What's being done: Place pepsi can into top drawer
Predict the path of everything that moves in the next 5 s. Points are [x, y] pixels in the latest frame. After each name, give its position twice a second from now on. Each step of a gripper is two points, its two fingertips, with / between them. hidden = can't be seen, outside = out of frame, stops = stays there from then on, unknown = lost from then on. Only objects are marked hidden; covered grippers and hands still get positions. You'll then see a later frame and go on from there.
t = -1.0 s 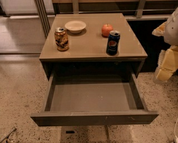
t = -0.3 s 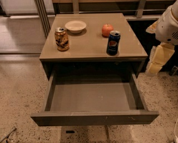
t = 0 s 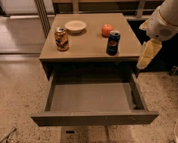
blue Pepsi can: [113, 43] [113, 43] [113, 43] [113, 43] [113, 43] [113, 43] [111, 44] [112, 46] [114, 49] [114, 53] [114, 66]
robot gripper with yellow fingers: [140, 67]/[140, 28] [131, 56]/[134, 22] [122, 49]/[127, 20] [114, 50]/[121, 25] [110, 51]/[117, 28] [107, 51]/[114, 32] [107, 49]/[111, 37] [108, 51]/[113, 37] [109, 54]/[114, 38] [110, 59]/[114, 43] [110, 72]/[114, 57]

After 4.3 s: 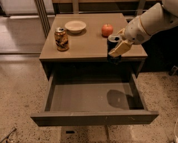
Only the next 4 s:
blue Pepsi can: [114, 49] [114, 62] [115, 75] [114, 85] [112, 89] stops
robot gripper with yellow fingers: [110, 54]/[114, 38] [110, 67]/[114, 52] [110, 80]/[114, 66] [110, 90]/[113, 77] [108, 92]/[112, 81] [108, 93]/[111, 82] [107, 94]/[111, 82] stops

